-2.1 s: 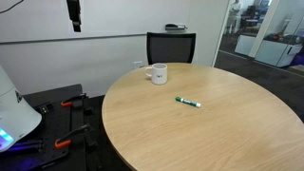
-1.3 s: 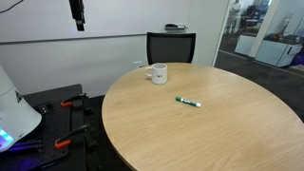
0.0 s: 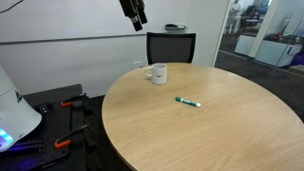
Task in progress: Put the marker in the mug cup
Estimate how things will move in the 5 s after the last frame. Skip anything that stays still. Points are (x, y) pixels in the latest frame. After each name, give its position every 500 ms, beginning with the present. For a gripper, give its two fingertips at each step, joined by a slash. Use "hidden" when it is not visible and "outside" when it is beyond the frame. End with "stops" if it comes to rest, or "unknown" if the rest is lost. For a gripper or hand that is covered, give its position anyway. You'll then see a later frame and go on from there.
gripper: (141, 30)/(145, 23) (156, 44)/(160, 36) (156, 44)/(160, 35) (159, 53)/(166, 44) (171, 64)/(180, 55) (180, 79)/(189, 70) (181, 88)/(190, 80) (182, 97)/(190, 88) (183, 103)/(192, 95) (183, 106)/(192, 98) (186, 106)/(190, 102)

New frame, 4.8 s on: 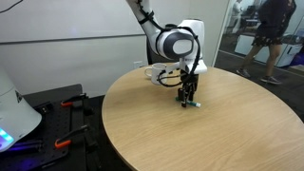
green and white marker: (188, 102) (187, 94) (186, 86) (182, 73) (173, 49) (166, 35) (163, 33) (162, 33) (162, 33) (163, 33) (165, 32)
gripper: (185, 107)/(191, 100) (187, 105)/(188, 103) (186, 97)/(188, 96) (185, 74)/(186, 72) (179, 49)/(179, 47) (166, 33)/(164, 32) (164, 34)/(163, 33) (163, 32)/(162, 30) (164, 35)/(162, 33) (166, 35)/(164, 33) (167, 35)/(164, 33)

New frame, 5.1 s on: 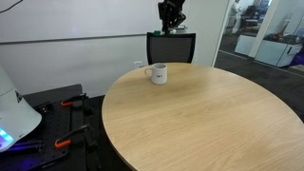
green and white marker: (165, 32) (162, 32) (160, 31) (158, 30) (158, 31) (159, 33) (159, 34) (158, 38) (157, 42) (156, 48) (156, 53)
gripper: (167, 35)/(165, 32) (164, 34)/(161, 32) (157, 34)/(154, 32) (156, 34)/(153, 31) (157, 34)/(154, 32) (161, 34)/(158, 33) (160, 36)/(157, 35) (160, 39)/(157, 38) (159, 42)/(156, 42) (156, 50)/(154, 50) (157, 53)/(154, 53)

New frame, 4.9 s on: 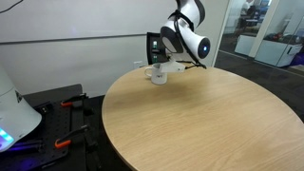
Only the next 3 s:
green and white marker: (155, 52) (158, 55) (159, 66) (159, 72) stops
gripper: (156, 53)/(154, 53) (160, 56)/(157, 56) (161, 60)/(158, 60) (165, 60)/(155, 60) (172, 51)/(158, 52) (170, 37)/(156, 40) (162, 20)/(147, 24)

